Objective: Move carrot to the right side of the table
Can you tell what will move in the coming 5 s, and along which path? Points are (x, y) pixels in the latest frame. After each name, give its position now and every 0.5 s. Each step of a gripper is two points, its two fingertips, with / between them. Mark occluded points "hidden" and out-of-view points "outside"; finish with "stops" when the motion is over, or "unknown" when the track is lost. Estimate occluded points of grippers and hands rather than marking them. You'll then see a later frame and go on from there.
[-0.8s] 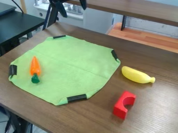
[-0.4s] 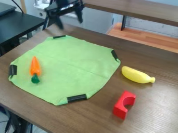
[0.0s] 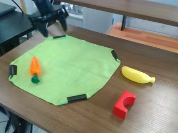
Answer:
orange toy carrot: (35, 70) (35, 70) (36, 69) (38, 68) (40, 68) (47, 68) (70, 71) (92, 77) (105, 89) (118, 93) (125, 96)
yellow toy banana: (137, 75) (137, 75) (137, 75) (137, 75) (137, 75) (137, 75) (137, 75) (137, 75) (137, 75) (140, 75) (142, 75)
red arch block: (124, 105) (124, 105) (124, 105) (124, 105) (124, 105) (124, 105) (124, 105) (124, 105) (124, 105) (131, 108) (135, 111)
black robot gripper: (46, 37)/(65, 31) (34, 49)/(53, 45) (28, 58)/(46, 55) (31, 63)/(48, 61) (34, 69)/(49, 66) (42, 73)/(55, 71) (64, 75)/(78, 75) (85, 81)/(100, 82) (99, 92)/(114, 95) (111, 96)/(126, 99) (118, 99)/(133, 102)

